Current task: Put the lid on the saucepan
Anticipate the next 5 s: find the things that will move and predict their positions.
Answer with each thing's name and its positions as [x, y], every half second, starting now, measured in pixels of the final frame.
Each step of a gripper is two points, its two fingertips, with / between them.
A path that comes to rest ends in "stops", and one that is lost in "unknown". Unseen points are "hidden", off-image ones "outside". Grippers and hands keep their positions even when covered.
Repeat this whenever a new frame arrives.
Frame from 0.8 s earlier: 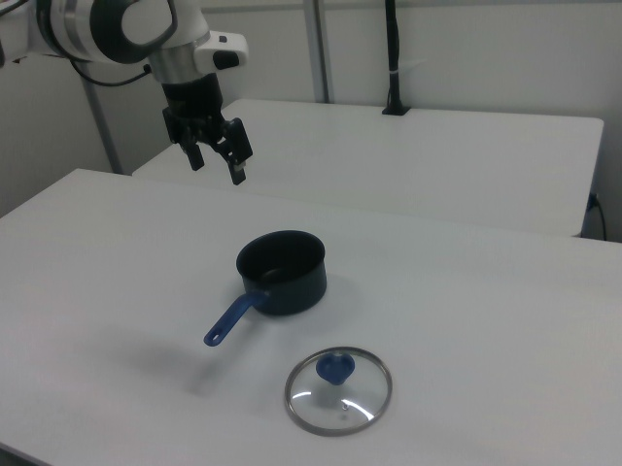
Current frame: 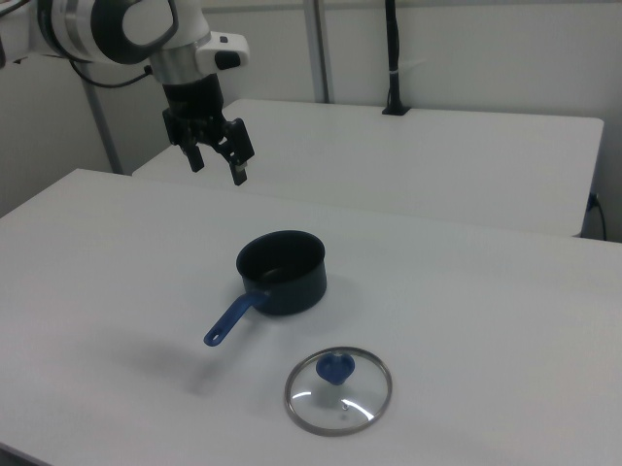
glass lid with blue knob: [338, 390] [338, 390] [338, 390] [340, 389] [339, 384] [312, 323] [284, 263] [273, 238] [275, 245] [276, 249] [277, 252]
gripper: [241, 182]/[202, 171] [343, 265]/[291, 261] [356, 342]/[306, 335] [363, 368]/[313, 363] [362, 379]/[328, 375] [349, 285]/[316, 280] [291, 219]/[266, 215] [295, 231]/[271, 230] [294, 235]/[269, 237] [295, 236]/[258, 239] [288, 198]/[248, 198]

